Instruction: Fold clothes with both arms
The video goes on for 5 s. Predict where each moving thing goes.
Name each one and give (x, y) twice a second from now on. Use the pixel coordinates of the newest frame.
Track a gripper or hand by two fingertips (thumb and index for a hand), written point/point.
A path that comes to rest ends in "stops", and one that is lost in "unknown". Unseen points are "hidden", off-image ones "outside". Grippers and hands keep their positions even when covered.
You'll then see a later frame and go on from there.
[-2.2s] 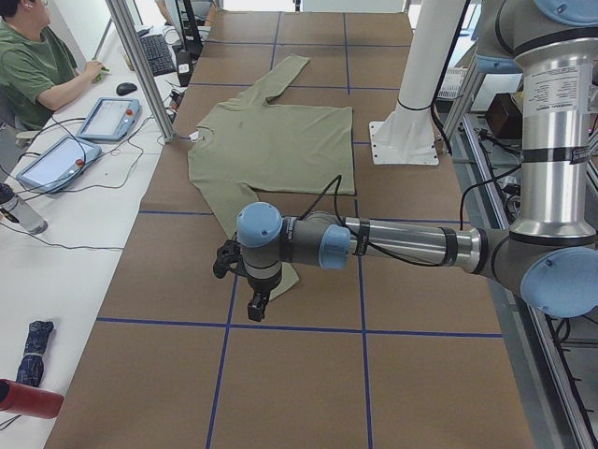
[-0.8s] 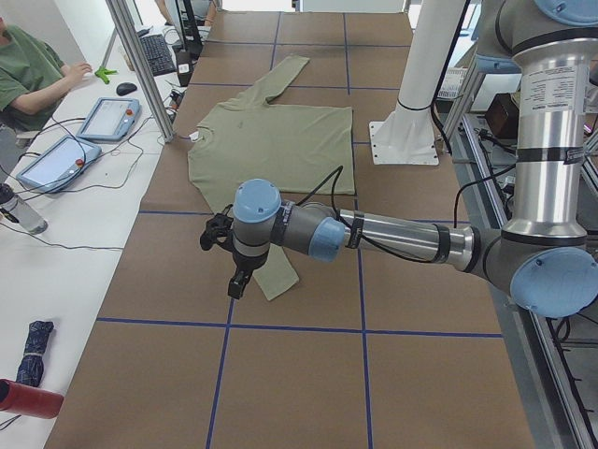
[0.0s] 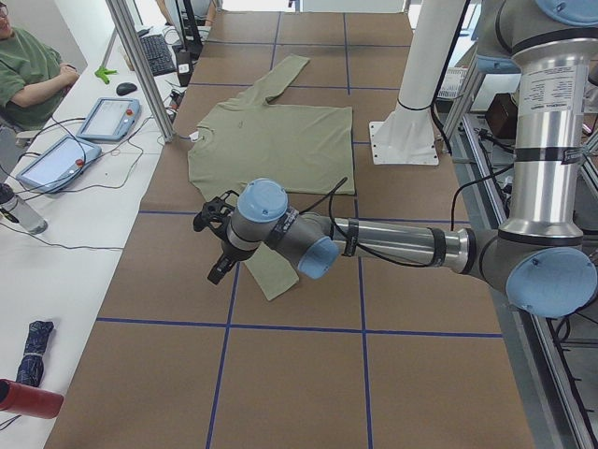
robot's right gripper: (289, 10)/(287, 3) (288, 26)/(289, 21) (288, 50)/(290, 46) (292, 56)/(293, 53) (291, 59)/(291, 55) (291, 59)/(292, 55) (291, 58)/(292, 55) (291, 59)/(292, 55) (290, 56)/(290, 56) (284, 48)/(284, 47) (273, 43)/(273, 43)

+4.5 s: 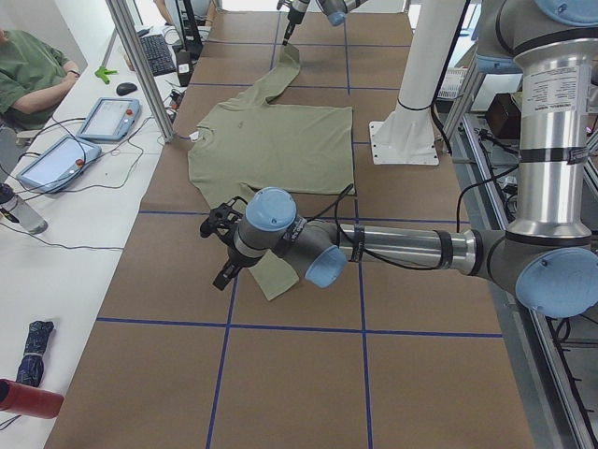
robot's left gripper: (222, 283)/(243, 257) (222, 283)/(244, 258) (222, 283)/(244, 258) (223, 284)/(244, 258) (223, 284)/(244, 258) (225, 287)/(246, 261) (224, 285)/(245, 259) (210, 259)/(231, 234) (222, 237)/(244, 215) (261, 250)/(280, 229) (283, 268)/(299, 250)
robot's right gripper: (284, 47)/(284, 47) (272, 43)/(272, 43) (251, 63)/(252, 62) (231, 94)/(232, 94) (231, 118)/(232, 118) (228, 123)/(229, 123) (223, 126)/(231, 123) (211, 99)/(225, 89) (226, 51)/(232, 41) (249, 13)/(248, 5) (269, 3)/outside

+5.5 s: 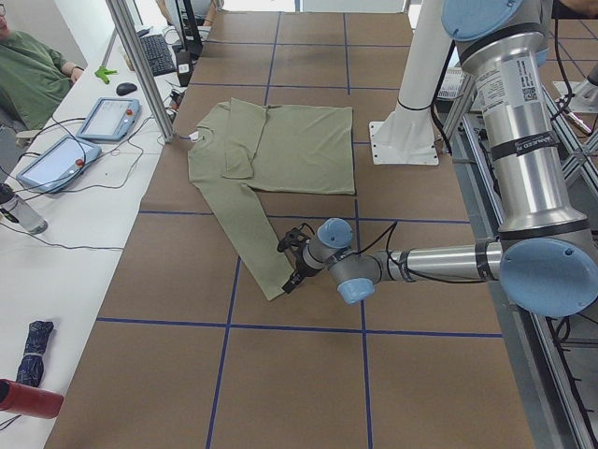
olive green long-sleeve shirt: (266, 166) (266, 166) (266, 166) (266, 166) (266, 164) (265, 163) (266, 159) (267, 154) (268, 151) stops
robot's left gripper: (286, 288)/(302, 271) (287, 286)/(302, 271) (288, 286)/(300, 273) (289, 284)/(298, 275) (292, 278)/(293, 278) (282, 247)/(282, 247) (249, 200)/(249, 200) (229, 138)/(229, 138) (240, 94)/(240, 94) (265, 93)/(265, 93) (270, 95)/(273, 86)
robot's right gripper: (272, 3)/outside (273, 3)/outside (276, 3)/outside (277, 3)/outside (278, 3)/outside (282, 5)/outside stops

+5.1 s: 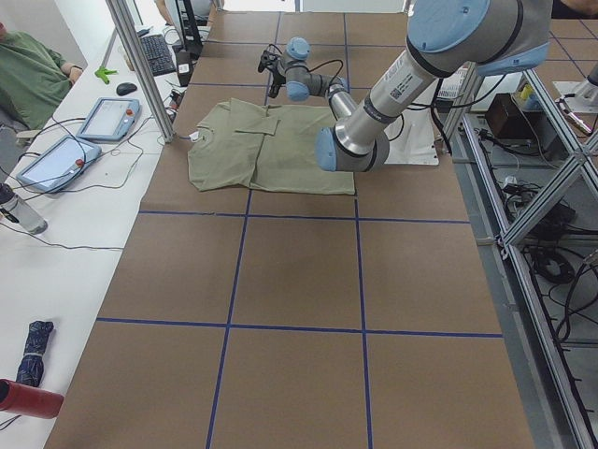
robot's left gripper: (270, 96)/(274, 85) (263, 117)/(272, 102) (251, 135)/(264, 120) (251, 150)/(267, 135) (253, 157)/(269, 142) stops
robot's right gripper: (283, 4)/outside (274, 4)/outside (262, 34)/(261, 26) (262, 70)/(262, 58) (264, 101)/(265, 86) (264, 122)/(264, 107) (270, 132)/(269, 121) (270, 135)/(270, 125) (272, 136)/(271, 127) stops

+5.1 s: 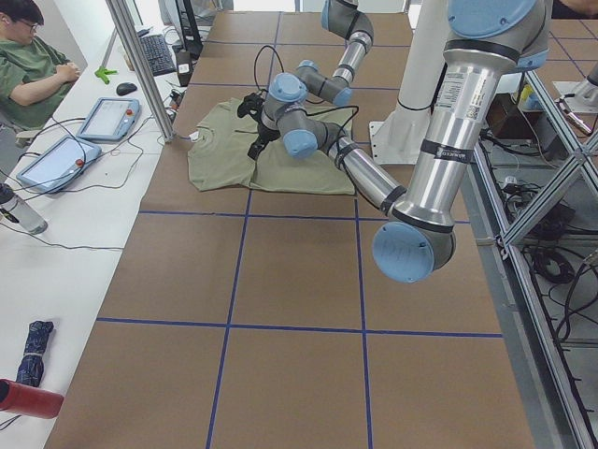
human hand on the left: (70, 65)/(78, 72) (71, 63)/(78, 70) (71, 62)/(79, 70) (71, 63)/(79, 70) (71, 64)/(79, 71) (70, 65)/(78, 71) (69, 65)/(78, 71) (69, 64)/(78, 71) (52, 52)/(60, 59) (14, 25)/(20, 33) outside
robot's left gripper: (254, 158)/(269, 141) (254, 158)/(269, 141) (254, 158)/(269, 141) (254, 158)/(269, 141) (254, 156)/(270, 139) (264, 152)/(275, 133) (299, 158)/(305, 136) (331, 173)/(328, 150) (342, 189)/(337, 172) (346, 193)/(342, 176) (347, 193)/(342, 176)
robot's right gripper: (271, 132)/(271, 131) (258, 116)/(258, 115) (250, 98)/(250, 98) (246, 100)/(246, 95) (247, 105)/(246, 91) (274, 91)/(276, 81) (311, 86)/(315, 79) (325, 89)/(331, 86) stops

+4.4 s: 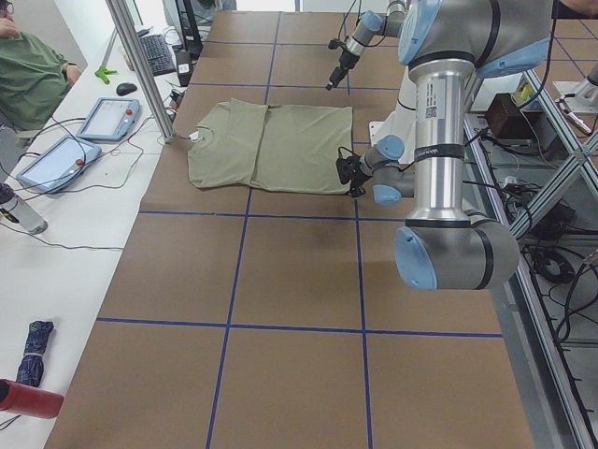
robot's left gripper: (346, 193)/(342, 176) (346, 193)/(342, 176) (348, 194)/(345, 177) (349, 195)/(345, 178) (349, 194)/(346, 179) (347, 189)/(346, 184) (346, 185)/(346, 184) (347, 171)/(346, 170) (347, 162)/(347, 161) stops
robot's right gripper: (327, 91)/(333, 88) (327, 91)/(333, 89) (327, 91)/(333, 89) (327, 91)/(333, 89) (327, 91)/(333, 89) (327, 92)/(333, 89) (329, 95)/(335, 92) (334, 101)/(342, 99) (339, 108)/(346, 105) (344, 110)/(350, 107) (346, 111)/(352, 107)

